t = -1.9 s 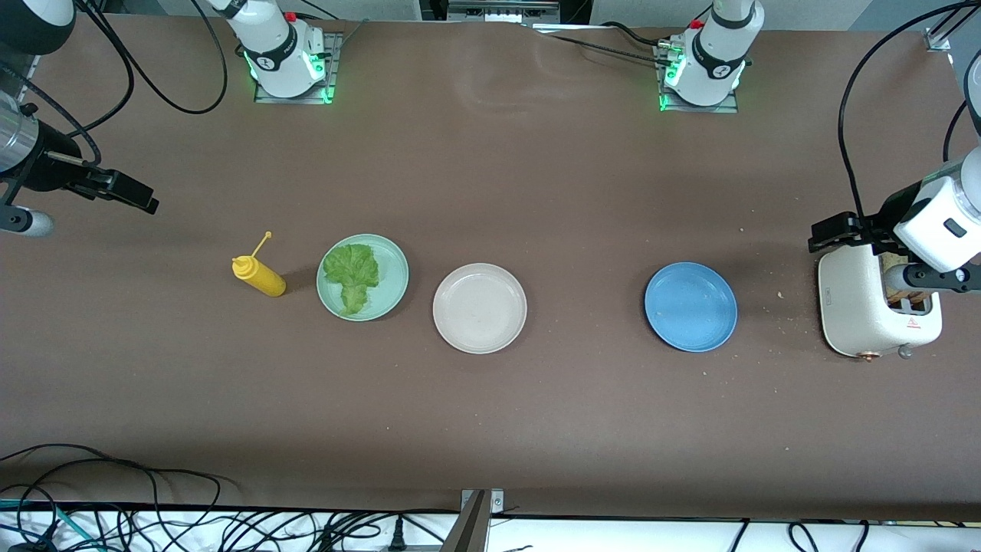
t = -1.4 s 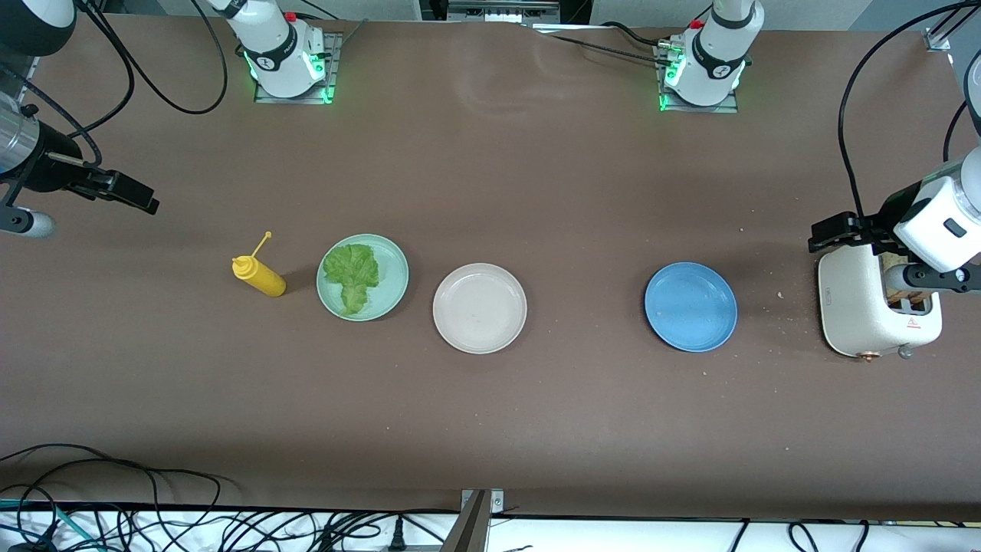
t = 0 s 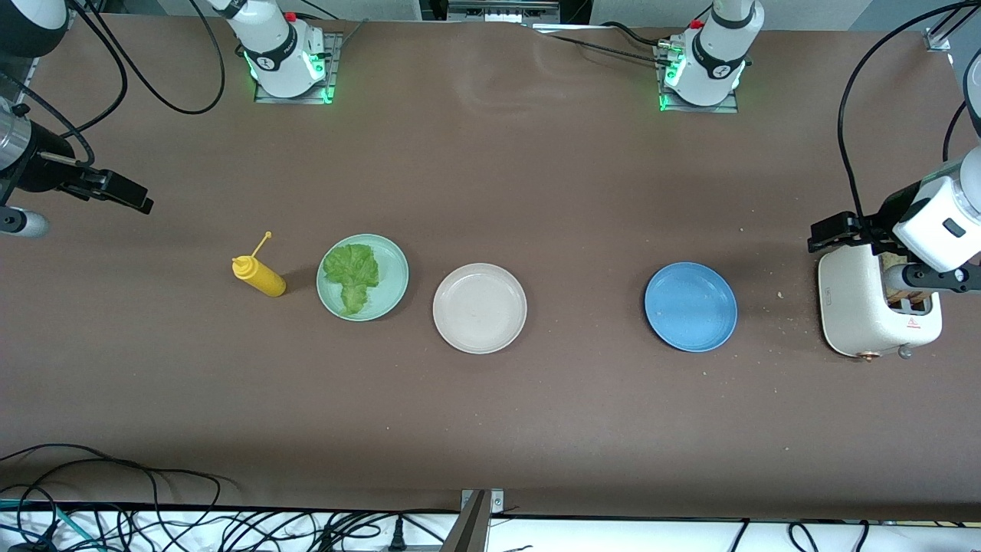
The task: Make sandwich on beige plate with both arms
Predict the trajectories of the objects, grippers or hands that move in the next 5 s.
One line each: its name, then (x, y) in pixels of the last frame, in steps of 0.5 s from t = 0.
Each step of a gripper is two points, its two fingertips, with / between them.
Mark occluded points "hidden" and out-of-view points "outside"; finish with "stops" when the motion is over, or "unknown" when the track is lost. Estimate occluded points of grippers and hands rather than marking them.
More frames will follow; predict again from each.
light brown bread slice: (900, 271) (900, 271) (900, 271) (900, 271) (900, 271) (900, 271) (900, 271) (900, 271) (901, 271) (910, 270) (837, 264)
robot's left gripper: (810, 246)/(868, 248) (810, 247)/(868, 250) (892, 260)/(950, 260) (899, 272)/(955, 275) (900, 272)/(954, 276) (884, 266)/(936, 271) (878, 263)/(927, 268) (884, 263)/(912, 266) (897, 263)/(904, 264) (926, 259)/(931, 260) (857, 254)/(862, 255)

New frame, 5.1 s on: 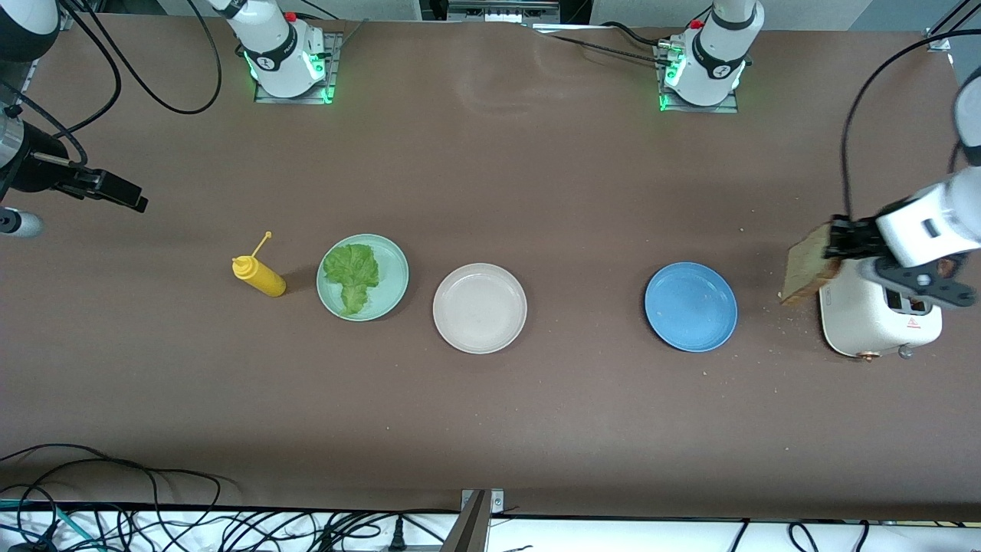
light brown bread slice: (809, 262) (705, 249) (598, 228) (527, 232) (480, 257) (474, 269) (470, 281) (471, 289) (478, 296) stops
robot's left gripper: (826, 253)/(831, 255) (717, 242)/(722, 243) (620, 227)/(623, 228) (544, 236)/(547, 236) (495, 259)/(498, 260) (489, 273)/(491, 274) (486, 280)/(488, 281) (480, 284)/(494, 288) (490, 298)/(512, 308) (527, 314)/(554, 327) (598, 338)/(636, 353)
robot's right gripper: (86, 194)/(141, 206) (86, 194)/(141, 206) (86, 194)/(141, 206) (86, 194)/(142, 206) (86, 194)/(142, 206) (86, 194)/(141, 206) (85, 194)/(140, 206) (85, 194)/(140, 206) (85, 194)/(140, 206) (86, 194)/(141, 206) (109, 200)/(164, 209)

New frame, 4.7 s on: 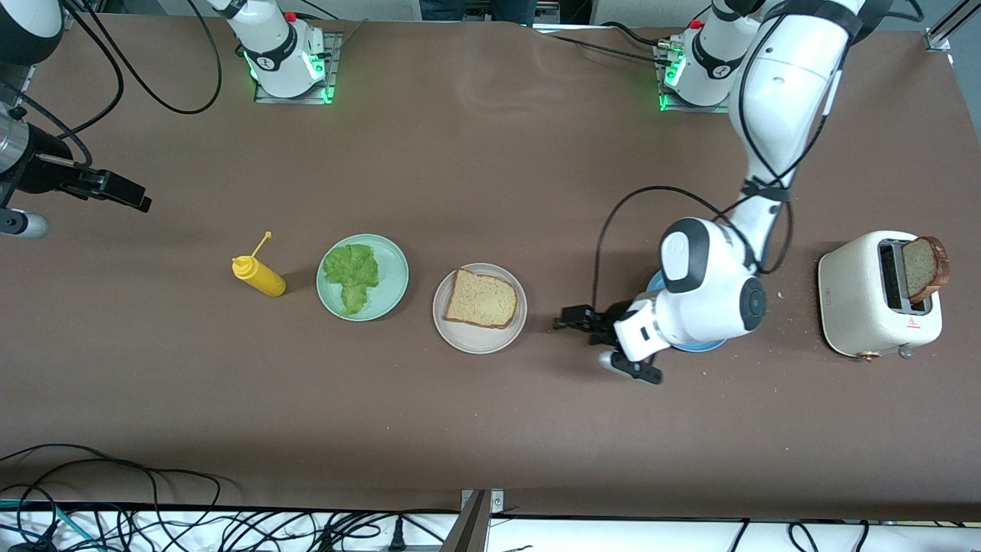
green lettuce leaf: (351, 276) (351, 276) (351, 276) (351, 276) (351, 276) (351, 276) (351, 276) (357, 279) (375, 295) (394, 312) (431, 319)
robot's left gripper: (556, 324)/(588, 338) (629, 339)/(669, 355) (682, 339)/(726, 356) (700, 341)/(747, 356) (709, 341)/(756, 355) (708, 337)/(755, 352) (737, 331)/(786, 343) (780, 326)/(831, 335) (819, 315)/(877, 324) stops
robot's right gripper: (91, 195)/(146, 206) (131, 205)/(186, 212) (215, 221)/(266, 220) (274, 254)/(321, 250) (301, 279)/(344, 275) (323, 294)/(361, 290) (337, 290)/(361, 287) (348, 290)/(350, 290) (348, 307)/(350, 308) (376, 321)/(378, 322) (423, 328)/(424, 330)

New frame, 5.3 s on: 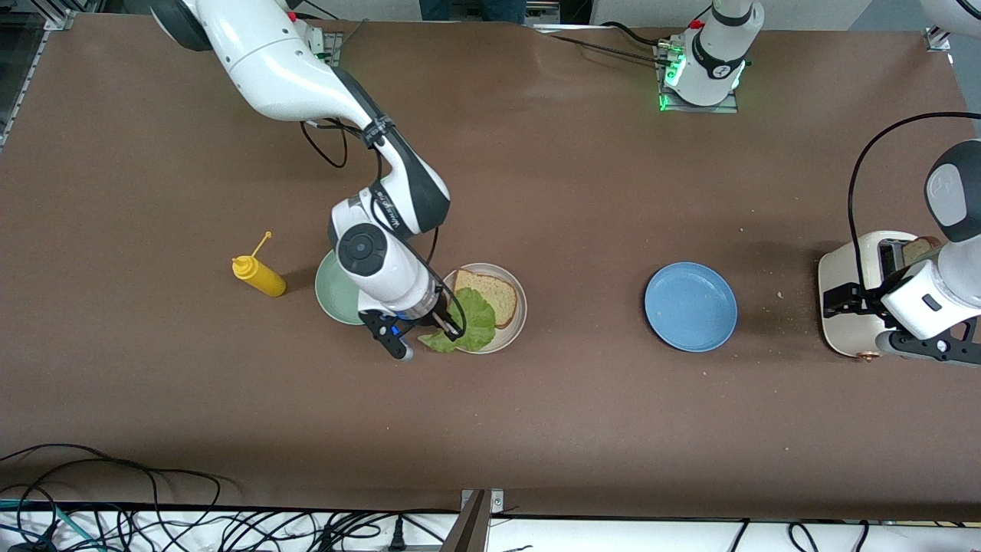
green lettuce leaf: (461, 322) (481, 310) stops
robot's left gripper: (826, 312)/(882, 321) (827, 314)/(884, 323) (838, 314)/(895, 325) (843, 316)/(900, 326) (888, 309)/(946, 319) (942, 287)/outside (933, 282)/outside (924, 277)/(978, 285) (911, 272)/(963, 278) (913, 268)/(948, 273) (918, 270)/(925, 271)
robot's right gripper: (449, 327)/(450, 329) (466, 316)/(467, 318) (471, 306)/(472, 307) (464, 291)/(481, 313) (414, 291)/(440, 325) (323, 291)/(345, 332) (243, 277)/(265, 317) (204, 267)/(225, 303) (213, 255)/(230, 289) (228, 254)/(241, 289) (243, 258)/(253, 292)

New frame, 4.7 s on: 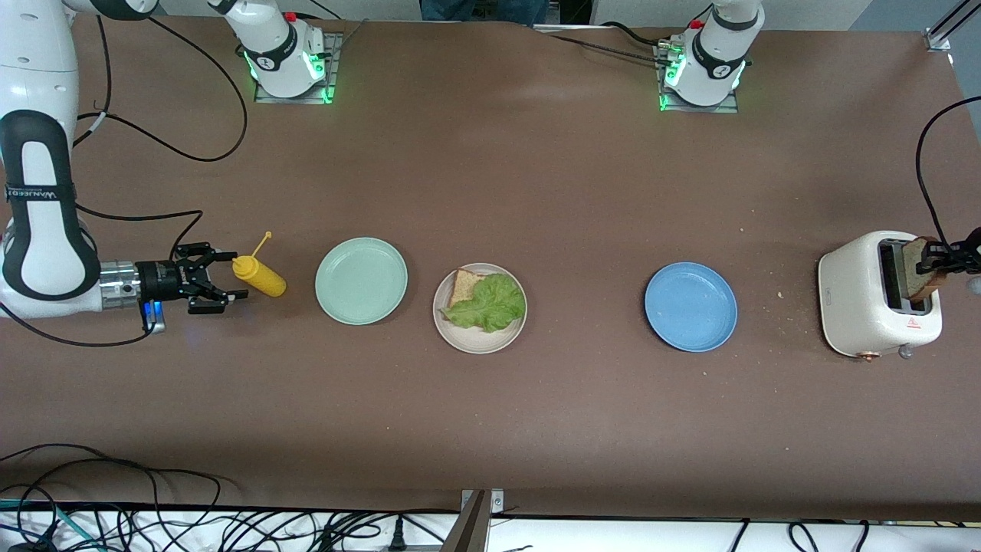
dark-crusted bread slice: (923, 270) (921, 270) (932, 284) (923, 297) (891, 304) (836, 305) (818, 306) stops
yellow mustard bottle: (259, 274) (259, 274) (260, 274) (259, 280) (272, 294) (314, 314) (370, 314) (389, 314) (401, 321) (414, 330) (423, 336)
robot's left gripper: (918, 269)/(933, 271) (919, 271)/(925, 271) (940, 277)/(945, 277) (950, 291)/(956, 292) (897, 297)/(902, 297) (842, 299)/(846, 299) (838, 301)/(842, 301) (832, 301)/(836, 301) stops
robot's right gripper: (236, 257)/(247, 291) (248, 259)/(255, 291) (261, 266)/(263, 277) (257, 272)/(257, 278) (271, 289)/(272, 296) (314, 312)/(315, 320) (378, 314)/(379, 321) (394, 310)/(396, 316) (417, 320)/(419, 324) (437, 330)/(438, 331) (426, 332)/(427, 333)

